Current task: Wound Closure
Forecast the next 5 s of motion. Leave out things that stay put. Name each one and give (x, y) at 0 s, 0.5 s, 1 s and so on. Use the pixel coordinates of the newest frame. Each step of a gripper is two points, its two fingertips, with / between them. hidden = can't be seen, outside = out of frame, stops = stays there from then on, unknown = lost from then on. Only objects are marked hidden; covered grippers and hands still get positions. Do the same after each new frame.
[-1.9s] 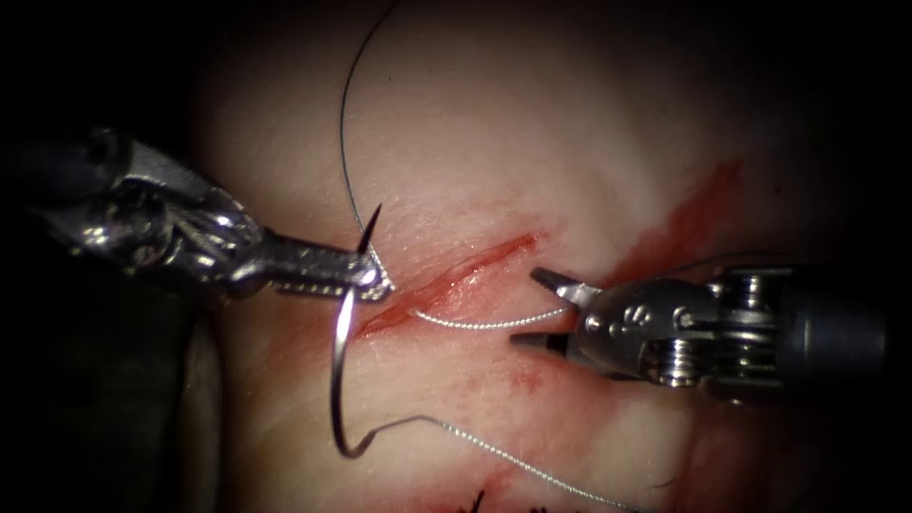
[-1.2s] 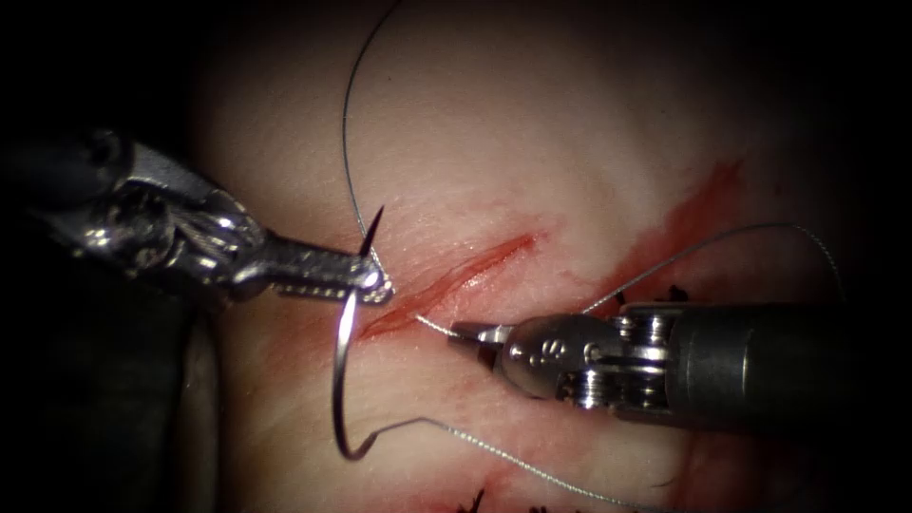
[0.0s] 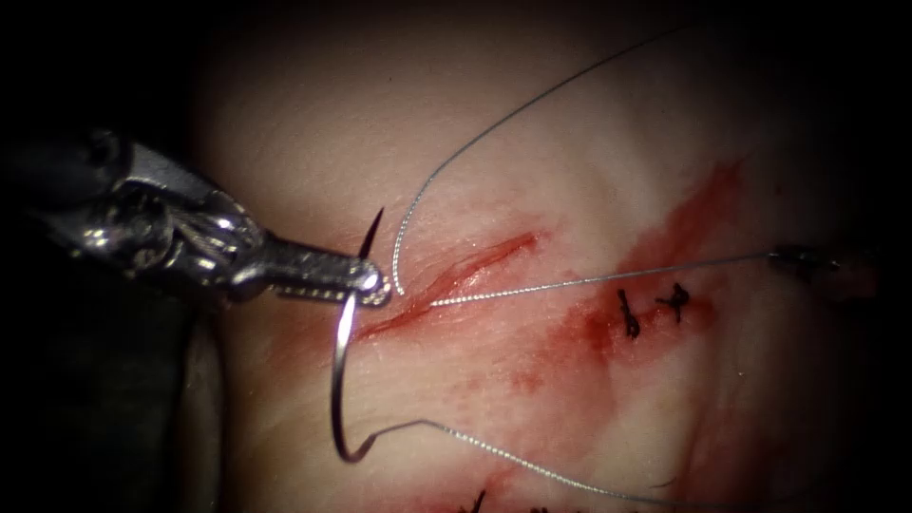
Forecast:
suture thread: (606, 279) (584, 288) (584, 294) (586, 297) (593, 300) (599, 298) stops
right gripper: (770, 252)/(770, 258) outside (699, 238)/(671, 310) (496, 293)/(481, 355) (511, 304)/(508, 314) (649, 292)/(648, 300) (788, 279)/(788, 286) outside outside (772, 211)/(748, 276) (519, 261)/(500, 336)

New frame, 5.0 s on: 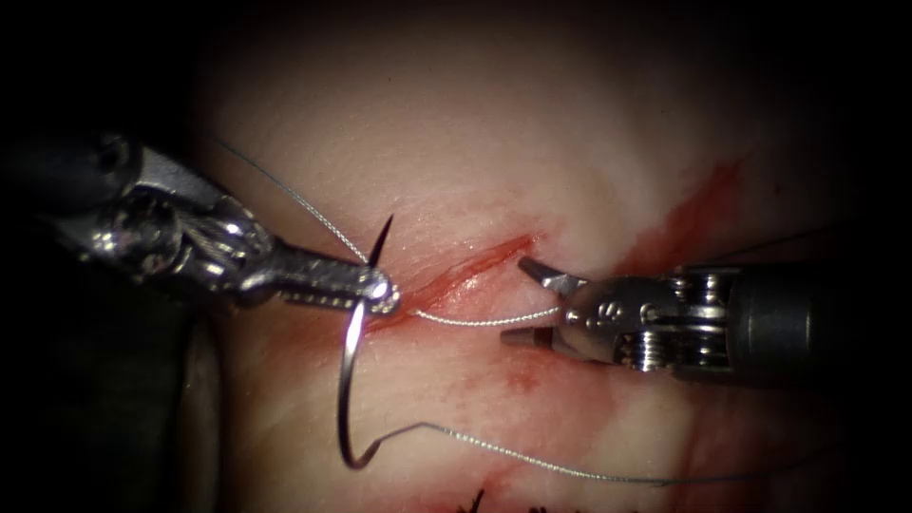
curved suture needle: (352, 345) (352, 346) (352, 346) (352, 348) (355, 345) (368, 329) (382, 313) (399, 306) (420, 312) (442, 318) (447, 318)
suture thread: (606, 299) (611, 306) (617, 308) (625, 302) (625, 297) (615, 301) (605, 304) (590, 293) (568, 260) (546, 227) (542, 219)
left gripper: (392, 288)/(398, 304) (392, 289)/(399, 305) (391, 289)/(398, 305) (389, 290)/(396, 305) (391, 292)/(398, 306) (403, 296)/(407, 307) (415, 301)/(415, 307) (431, 320)/(431, 319) (456, 362)/(459, 346) (480, 404)/(486, 374) (484, 415)/(491, 382)
right gripper: (519, 261)/(500, 336) (524, 288)/(516, 319) (601, 280)/(599, 290) (724, 245)/(722, 253) (778, 227)/(778, 240) (715, 265)/(711, 304) (651, 302)/(644, 369) (587, 313)/(580, 387) (523, 285)/(518, 335) (459, 257)/(457, 283) (438, 251)/(437, 268)

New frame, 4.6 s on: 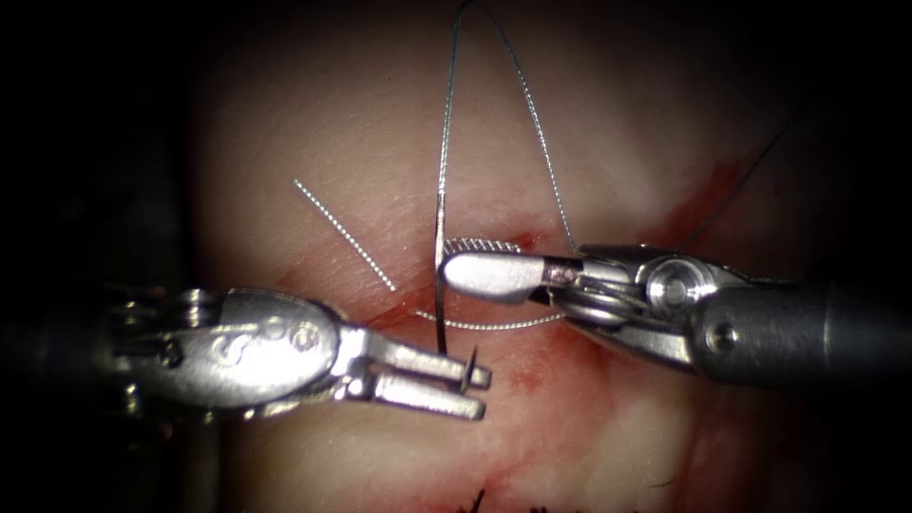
curved suture needle: (446, 319) (447, 318) (448, 317) (467, 310) (498, 299) (503, 283) (490, 262) (466, 239) (459, 251) (459, 251) (455, 232)
suture thread: (542, 221) (543, 218) (544, 215) (568, 218) (608, 225) (620, 233) (613, 242) (606, 249) (601, 256) (604, 252) (593, 192)
left gripper: (484, 412)/(492, 379) (484, 416)/(491, 383) (483, 420)/(490, 387) (439, 422)/(450, 346) (366, 422)/(383, 274) (356, 396)/(368, 280) (388, 353)/(388, 338) (392, 321)/(390, 311) (399, 323)/(398, 313) (400, 308)/(399, 299) (402, 329)/(402, 322)
right gripper: (446, 251)/(445, 272) (437, 251)/(434, 267) (427, 252)/(424, 262) (456, 236)/(452, 247) (511, 210)/(506, 227) (528, 187)/(522, 208) (520, 167)/(513, 190) (512, 145)/(500, 171) (502, 158)/(490, 185) (502, 158)/(490, 185) (502, 140)/(489, 165)

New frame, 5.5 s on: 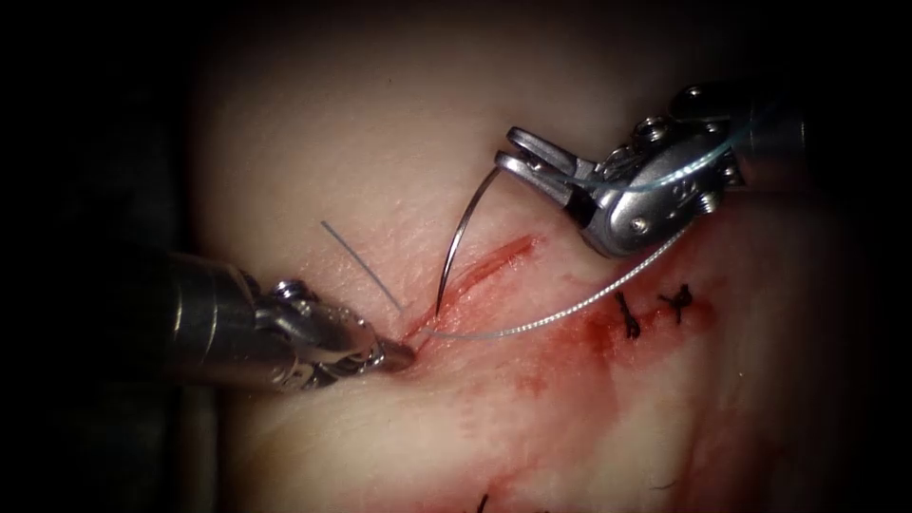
curved suture needle: (462, 227) (456, 229) (449, 238) (437, 214) (426, 235) (408, 240) (412, 251) (403, 253) stops
suture thread: (616, 242) (616, 235) (596, 211) (570, 192) (544, 207) (527, 204) (527, 204) (523, 166) (522, 154) stops
left gripper: (413, 361)/(413, 352) (412, 325)/(410, 316) (395, 339)/(395, 332) (400, 348)/(400, 342) (399, 335)/(399, 329) stops
right gripper: (509, 133)/(496, 158) (500, 137)/(489, 164) (487, 141)/(476, 168) (460, 131)/(453, 157) (435, 160)/(430, 182) (409, 167)/(407, 191) (405, 180)/(405, 204) (385, 178)/(385, 202) (383, 177)/(382, 201) (384, 170)/(382, 195) (385, 162)/(382, 188)

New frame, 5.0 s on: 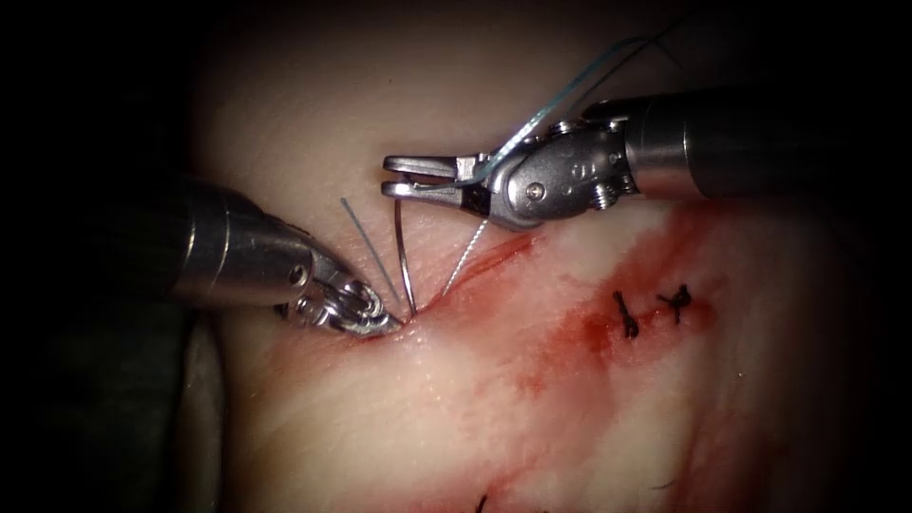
curved suture needle: (400, 248) (400, 245) (400, 242) (405, 235) (405, 234) (409, 232) stops
suture thread: (522, 148) (528, 134) (528, 125) (530, 117) stops
right gripper: (385, 162)/(382, 188) (385, 155)/(382, 181) (384, 148)/(381, 174) (389, 135)/(383, 160) (389, 131)/(385, 157) (395, 130)/(389, 154) (399, 128)/(393, 152) (402, 124)/(395, 147) stops

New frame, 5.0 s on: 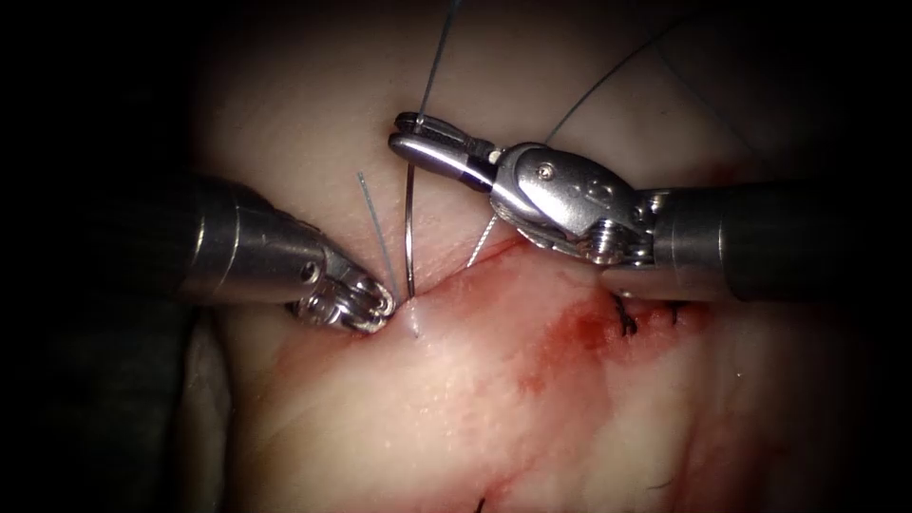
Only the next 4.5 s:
curved suture needle: (410, 227) (413, 227) (415, 244) (419, 260) (422, 273) (423, 280) (421, 297) (419, 317) (425, 338) (445, 322)
suture thread: (536, 114) (544, 117) (553, 125) (562, 130) (571, 134) (573, 134) (571, 136) (571, 138) (572, 146) (567, 152)
left gripper: (403, 326)/(403, 321) (402, 325)/(402, 319) (399, 323)/(400, 318) (391, 332)/(397, 305) (393, 352)/(404, 305) (424, 404)/(447, 344) (424, 398)/(443, 348) (424, 390)/(439, 352) (433, 371)/(437, 351) (455, 336)/(457, 323)
right gripper: (398, 121)/(390, 141) (403, 123)/(396, 141) (405, 152)/(396, 170) (408, 175)/(400, 192) (411, 196)/(404, 211) (412, 209)/(407, 221) (406, 235)/(402, 243) (402, 255)/(395, 268) (414, 238)/(392, 286) (453, 171)/(413, 244)

